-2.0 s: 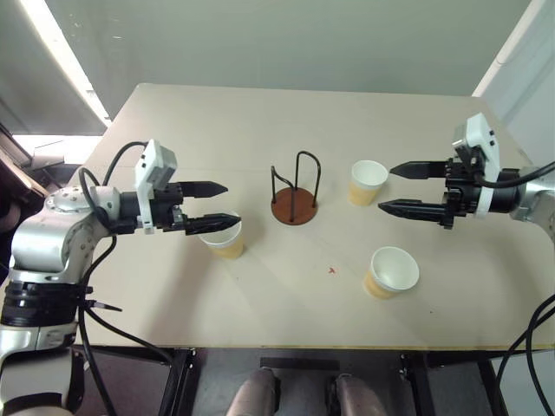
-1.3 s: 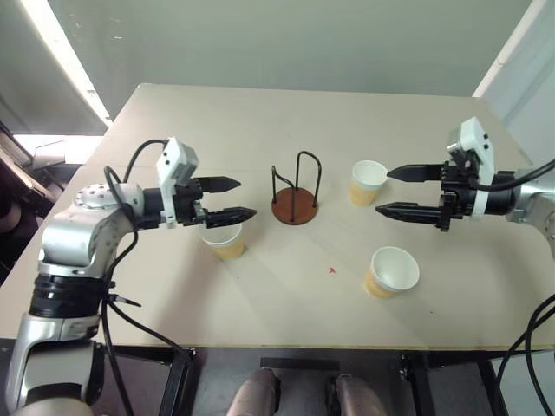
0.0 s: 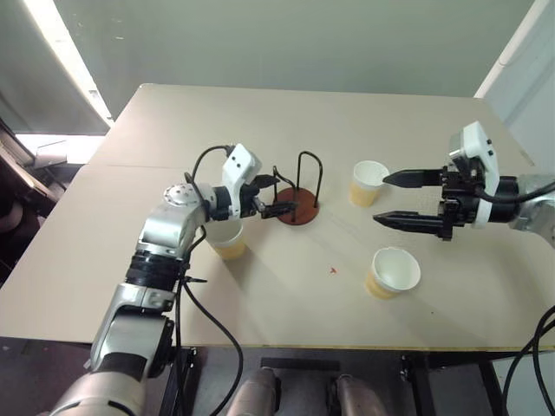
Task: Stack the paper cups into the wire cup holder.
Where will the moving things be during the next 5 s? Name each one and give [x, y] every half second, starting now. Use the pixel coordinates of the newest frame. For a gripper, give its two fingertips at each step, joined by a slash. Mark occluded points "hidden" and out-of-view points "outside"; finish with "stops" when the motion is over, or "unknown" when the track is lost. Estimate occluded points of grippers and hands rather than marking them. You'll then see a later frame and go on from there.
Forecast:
wire cup holder with wooden base: [296, 193] [297, 191] [297, 192] [306, 221] [316, 250] [326, 251] [323, 260] stops
yellow and white paper cup: [368, 183] [368, 183] [368, 183] [368, 183] [368, 183] [368, 183] [368, 183] [368, 183] [368, 183] [364, 185] [373, 154]
left gripper: [281, 179]/[297, 205] [286, 179]/[303, 204] [297, 188]/[300, 192] [301, 213]/[304, 218] [305, 237]/[307, 244] [316, 239]/[316, 253] [305, 240]/[299, 275] [283, 194]/[284, 236] [265, 179]/[271, 221] [262, 178]/[270, 219] [263, 185]/[269, 226]
right gripper: [382, 179]/[373, 217] [375, 183]/[369, 224] [375, 183]/[369, 224] [382, 194]/[380, 240] [390, 205]/[392, 255] [390, 197]/[390, 246] [388, 188]/[386, 234] [372, 165]/[368, 206] [368, 173]/[368, 209] [361, 188]/[360, 200] [377, 158]/[371, 171]

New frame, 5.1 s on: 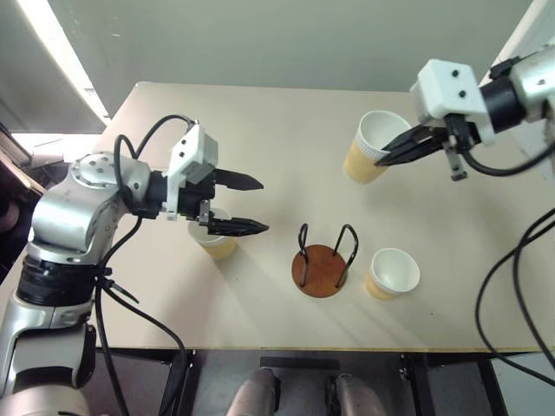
yellow and white paper cup: [376, 146] [345, 197] [333, 210] [324, 234] [318, 255] stops
yellow and white paper cup: [212, 235] [212, 235] [212, 235] [212, 235] [212, 235] [212, 235] [216, 233] [243, 213] [290, 189] [320, 185] [331, 198]
left gripper: [264, 187]/[269, 228] [271, 191]/[271, 235] [268, 189]/[267, 233] [256, 198]/[252, 245] [240, 210]/[234, 260] [217, 222]/[211, 268] [216, 230]/[214, 264] [242, 220]/[246, 230] [284, 195]/[288, 208] [312, 190]/[316, 205] [322, 202]/[325, 218]
right gripper: [381, 150]/[375, 165] [352, 202]/[348, 217] [339, 215]/[335, 230] [343, 194]/[343, 225] [349, 168]/[355, 216] [354, 166]/[360, 215] [359, 162]/[365, 213] [381, 159]/[386, 210] [396, 162]/[401, 215] [403, 165]/[404, 218] [405, 167]/[405, 220]

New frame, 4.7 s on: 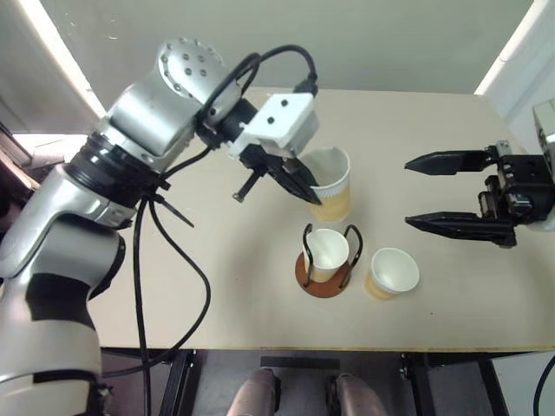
yellow and white paper cup: [327, 184] [335, 208] [335, 225] [327, 238] [325, 248] stops
yellow and white paper cup: [391, 272] [391, 272] [391, 272] [391, 272] [391, 272] [391, 272] [391, 272] [398, 266] [396, 212] [368, 194] [347, 207]
left gripper: [318, 189]/[322, 205] [325, 211]/[328, 227] [326, 227]/[327, 242] [329, 231]/[317, 251] [331, 197]/[307, 238] [287, 178]/[272, 225] [255, 182]/[248, 229] [240, 189]/[235, 235] [231, 189]/[223, 235] stops
right gripper: [404, 166]/[404, 219] [406, 168]/[405, 221] [407, 170]/[406, 223] [411, 182]/[410, 235] [400, 231]/[403, 287] [392, 257]/[397, 307] [387, 266]/[395, 306] [397, 271]/[400, 296] [406, 223]/[399, 238] [380, 206]/[374, 221] [354, 217]/[360, 238]

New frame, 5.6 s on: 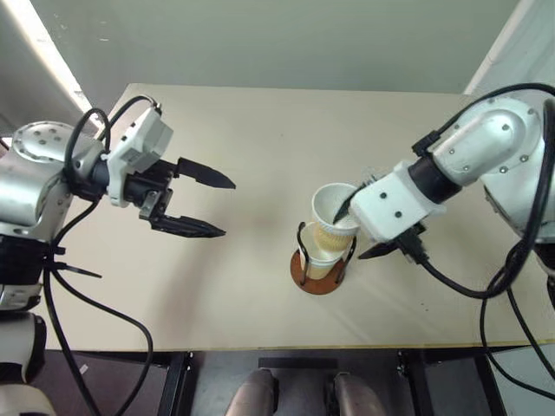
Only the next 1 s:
yellow and white paper cup: [336, 217] [328, 229] [323, 243]
right gripper: [333, 223]/[357, 257] [332, 221]/[350, 247] [339, 231]/[342, 236]

